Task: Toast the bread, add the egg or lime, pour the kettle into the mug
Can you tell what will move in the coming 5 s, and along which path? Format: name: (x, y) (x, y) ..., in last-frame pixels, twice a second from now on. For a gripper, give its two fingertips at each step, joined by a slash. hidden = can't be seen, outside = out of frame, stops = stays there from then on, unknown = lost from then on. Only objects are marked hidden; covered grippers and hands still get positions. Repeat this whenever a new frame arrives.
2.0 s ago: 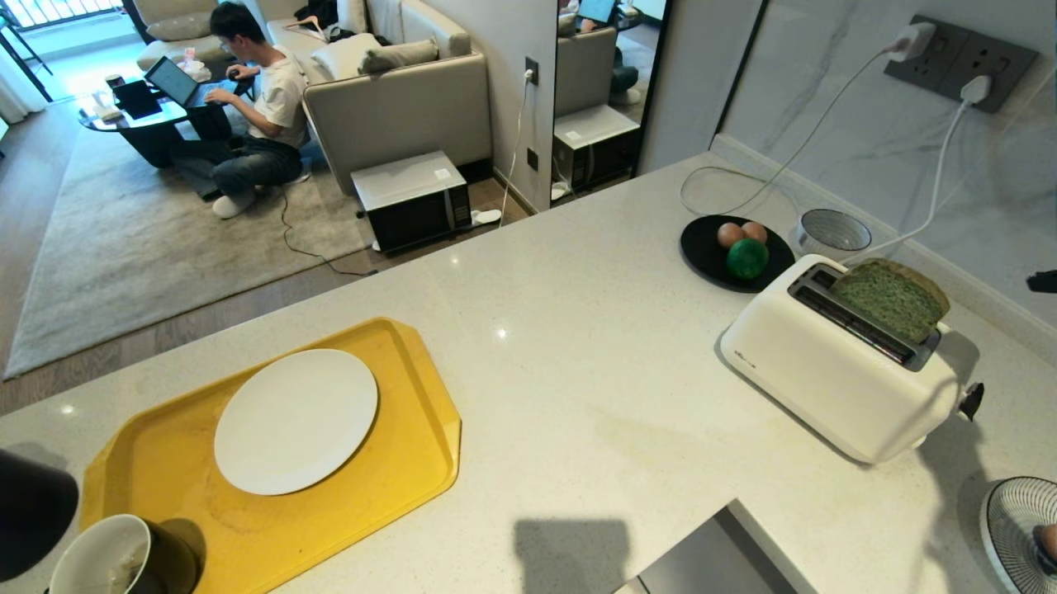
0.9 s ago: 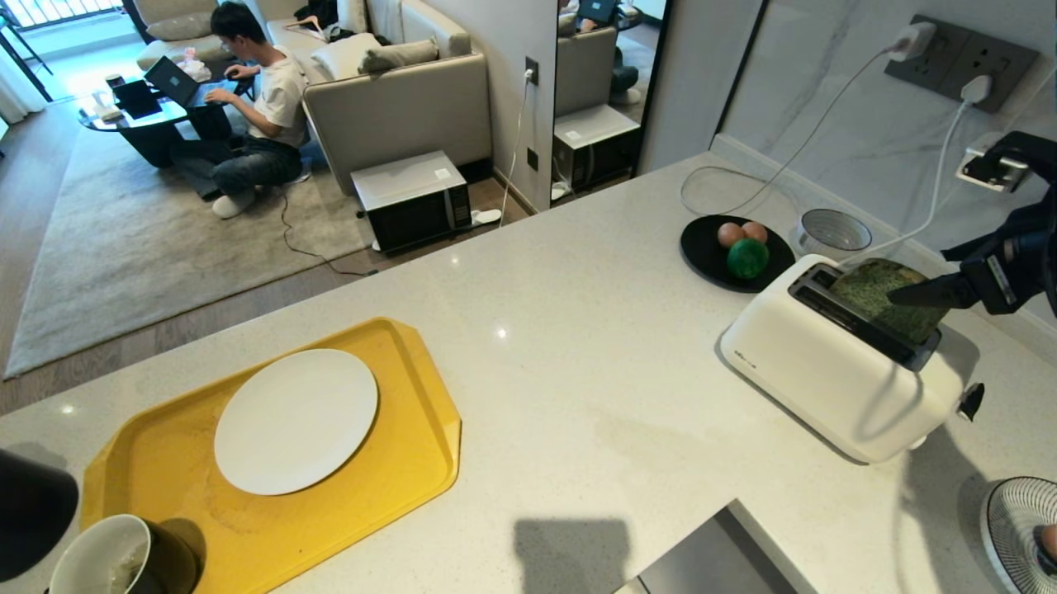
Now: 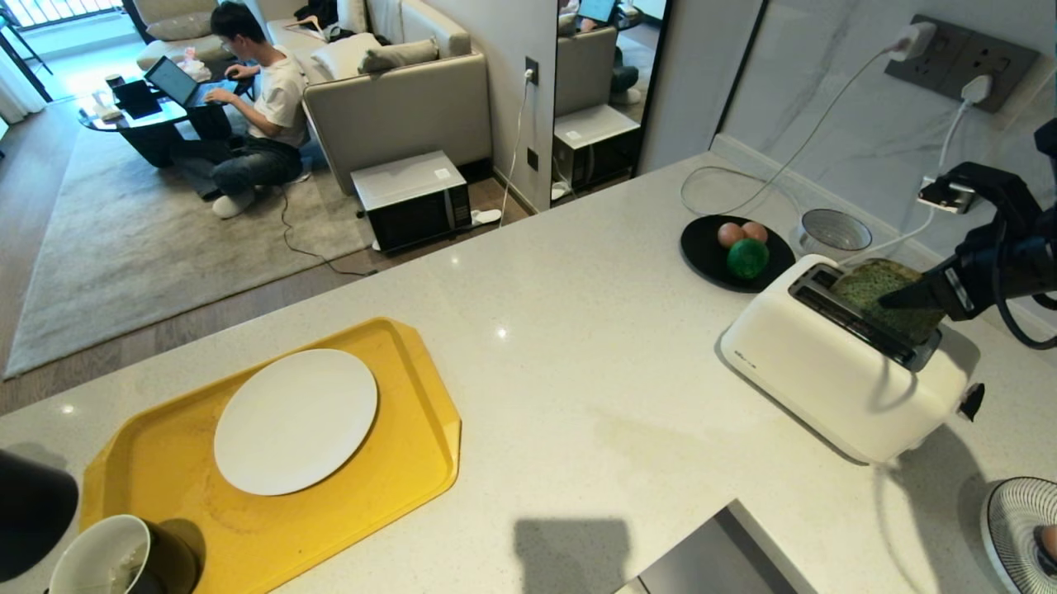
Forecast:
green bread slice: (879, 314) (895, 296) (965, 280) (999, 270) (1008, 265) (1017, 263) (1010, 264) (1009, 266) (1000, 266) (882, 267) (692, 271)
robot's right gripper: (888, 305)/(920, 286) (916, 282)/(918, 281) (995, 270)/(998, 268) (1050, 260)/(1054, 258) outside outside outside outside outside (913, 259)/(916, 257) (705, 250)/(708, 248)

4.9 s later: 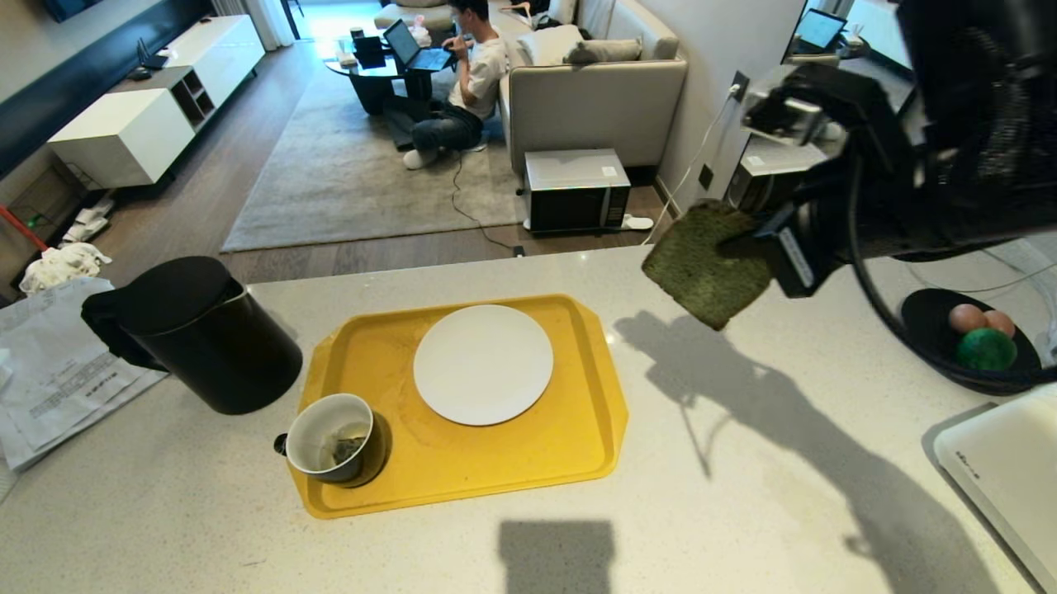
green bread slice: (709, 264) (580, 317) (511, 343) (471, 346) (487, 322) (514, 320) (515, 323) (502, 337) (489, 350) (486, 360) (484, 370)
robot's right gripper: (731, 250)/(734, 247) (589, 304)/(591, 301) (519, 352)/(522, 349) (471, 353)/(474, 351) (487, 316)/(489, 313) (506, 302)/(509, 299) (509, 311)/(518, 301) (496, 322)/(534, 281) (503, 328)/(552, 273) (524, 317)/(583, 254) (618, 284)/(650, 251)

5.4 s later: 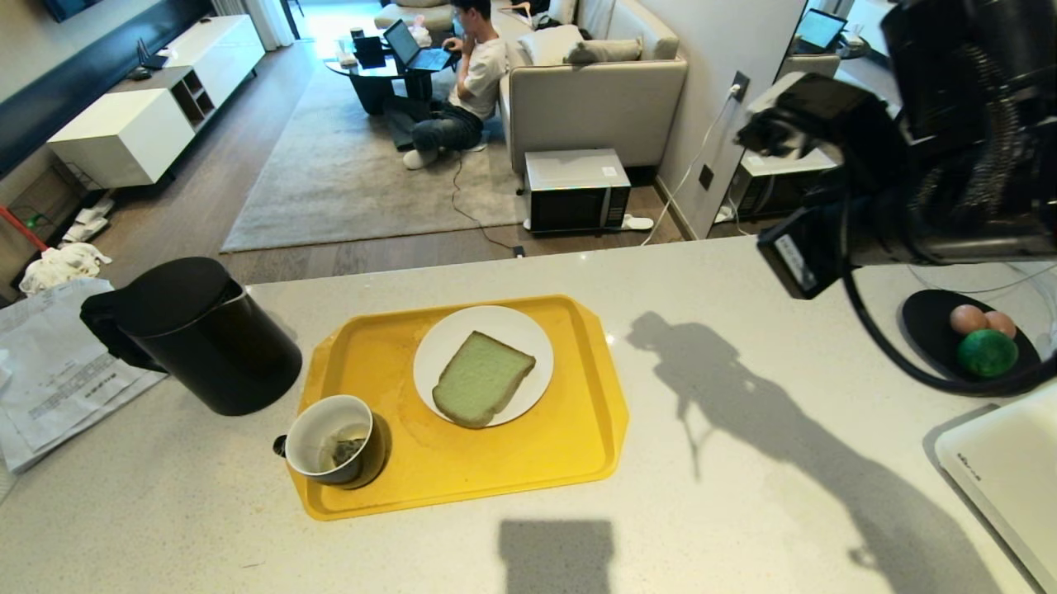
robot's right gripper: (771, 240)/(772, 239) (996, 271)/(998, 270) outside outside outside outside outside stops

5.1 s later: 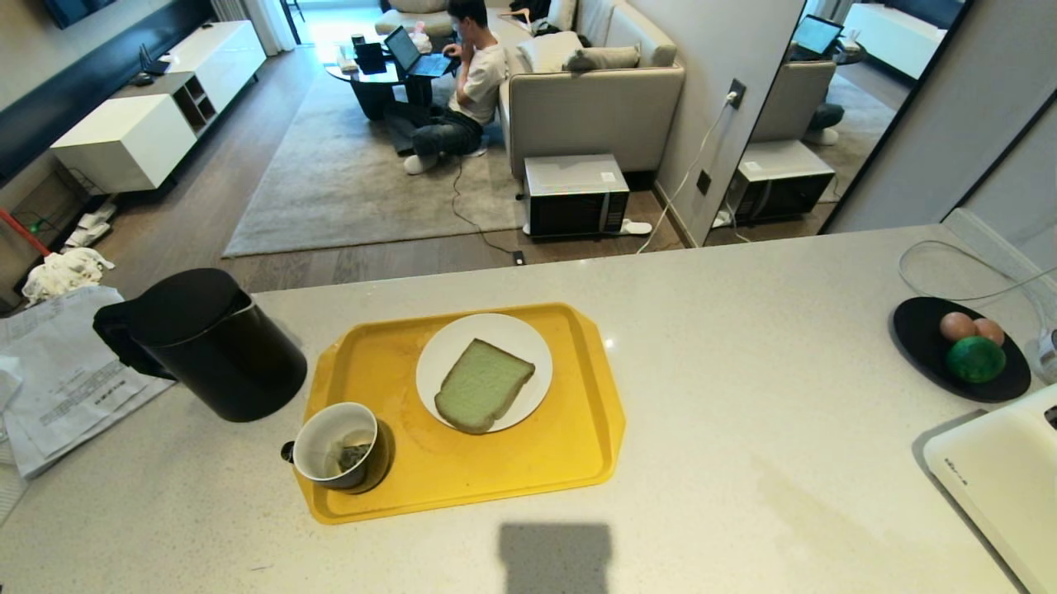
green bread slice: (482, 384) (484, 388) (416, 415) (343, 443) (271, 472) (127, 566) (112, 576) (106, 580) stops
brown egg: hidden hidden hidden hidden (1019, 531) (861, 431) (845, 421) (839, 418) stops

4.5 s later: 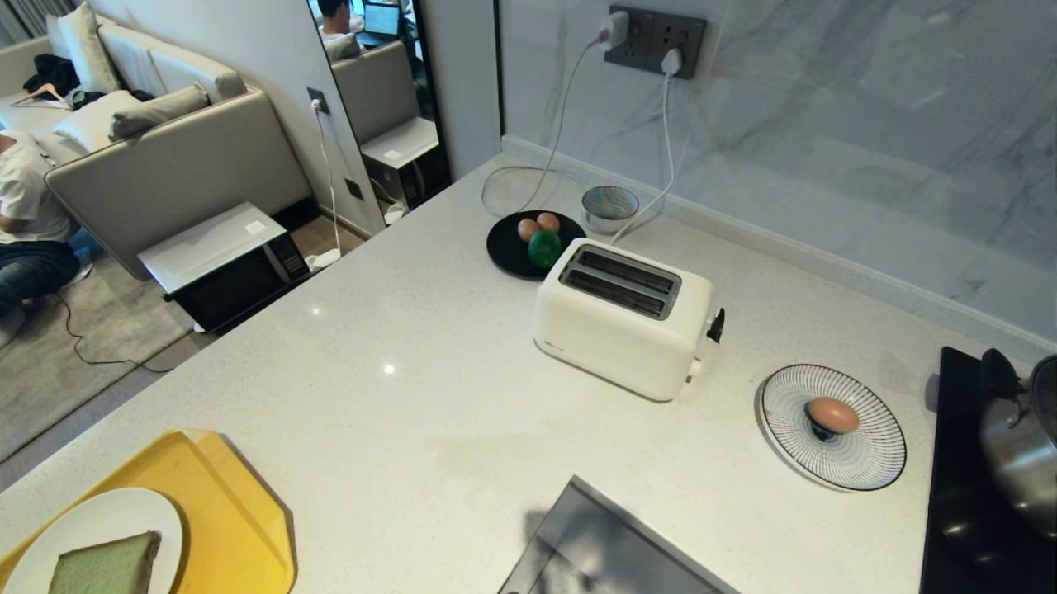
robot's right gripper: outside outside (936, 455)/(961, 447) (885, 457)/(937, 426) (851, 437)/(899, 394) (835, 438)/(880, 391) (828, 442)/(872, 394) (822, 442)/(866, 396) (821, 439)/(864, 393) (819, 442)/(861, 397) (830, 428)/(849, 409)

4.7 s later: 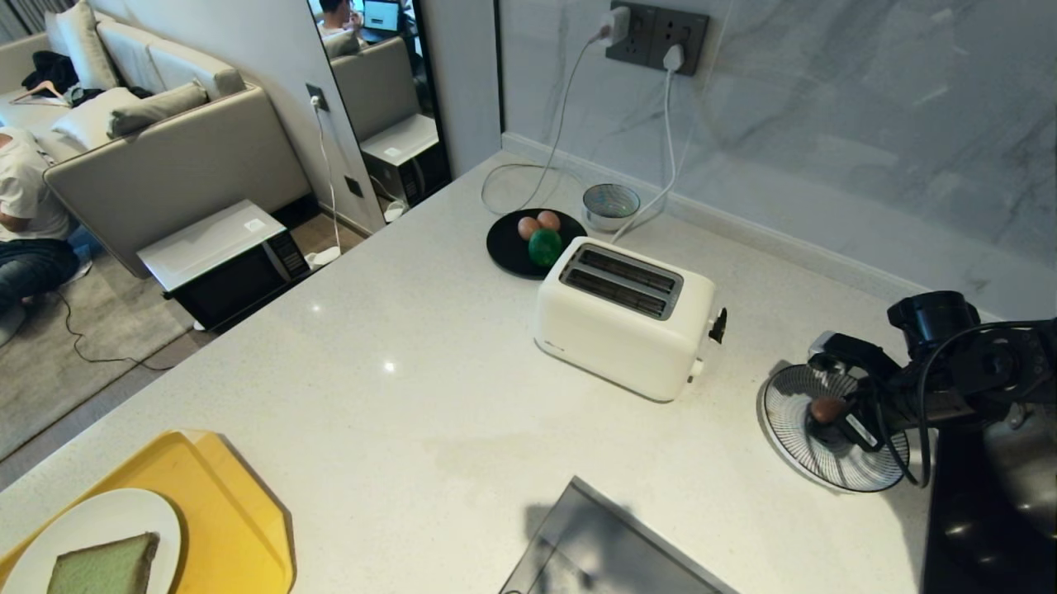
green bread slice: (101, 584) (101, 584) (101, 584) (101, 584) (101, 584) (102, 583) (198, 519) (342, 439) (474, 402) (599, 384) (727, 409)
brown egg: (832, 412) (835, 411) (844, 406) (885, 394) hidden hidden hidden hidden hidden hidden hidden
robot's right gripper: (825, 434)/(855, 402) (831, 430)/(849, 411) (838, 427)/(856, 408) (871, 415)/(893, 394) (954, 405)/(994, 387) outside outside outside outside outside outside

